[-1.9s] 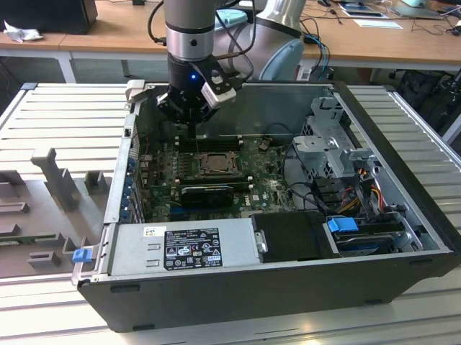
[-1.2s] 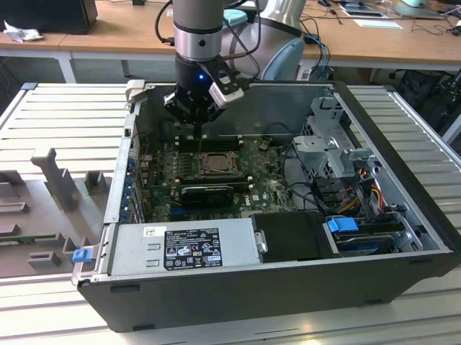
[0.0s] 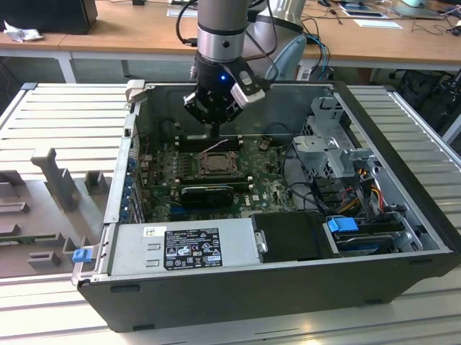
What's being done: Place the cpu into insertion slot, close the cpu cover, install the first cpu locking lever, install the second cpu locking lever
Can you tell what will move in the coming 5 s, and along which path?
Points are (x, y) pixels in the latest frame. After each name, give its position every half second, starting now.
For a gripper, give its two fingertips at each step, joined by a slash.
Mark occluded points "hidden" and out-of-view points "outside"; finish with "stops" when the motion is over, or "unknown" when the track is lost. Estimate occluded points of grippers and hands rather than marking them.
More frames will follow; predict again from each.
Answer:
gripper: (215, 137)/(214, 137) (215, 137)/(215, 137) (217, 143)/(216, 143) (217, 142)/(216, 142) (217, 143)/(217, 143) (219, 144)/(219, 144) (220, 145)/(220, 145) (221, 146)/(221, 146) stops

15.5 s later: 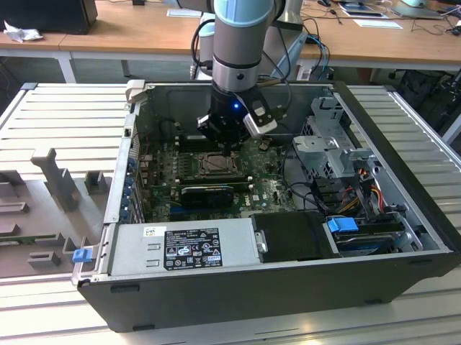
gripper: (226, 154)/(226, 154) (227, 155)/(226, 155) (227, 160)/(227, 160) (228, 160)/(227, 160) (228, 164)/(228, 164) (228, 170)/(227, 170) (219, 168)/(219, 168) (213, 169)/(213, 169) (211, 170)/(211, 170) (208, 172)/(208, 172) (206, 173)/(206, 173)

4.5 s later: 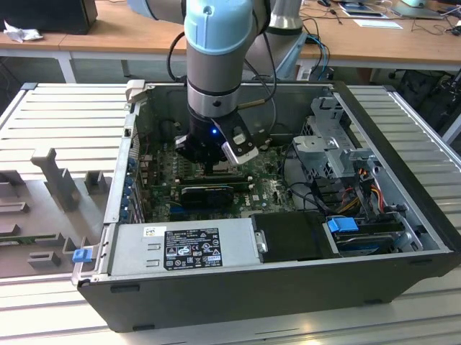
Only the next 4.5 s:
gripper: (208, 172)/(208, 172) (206, 173)/(206, 173) (203, 175)/(202, 175) (201, 176)/(201, 176) (199, 176)/(198, 176) (198, 176)/(198, 176) (198, 175)/(198, 175) (198, 176)/(198, 176) (198, 175)/(198, 175) (198, 170)/(198, 170)

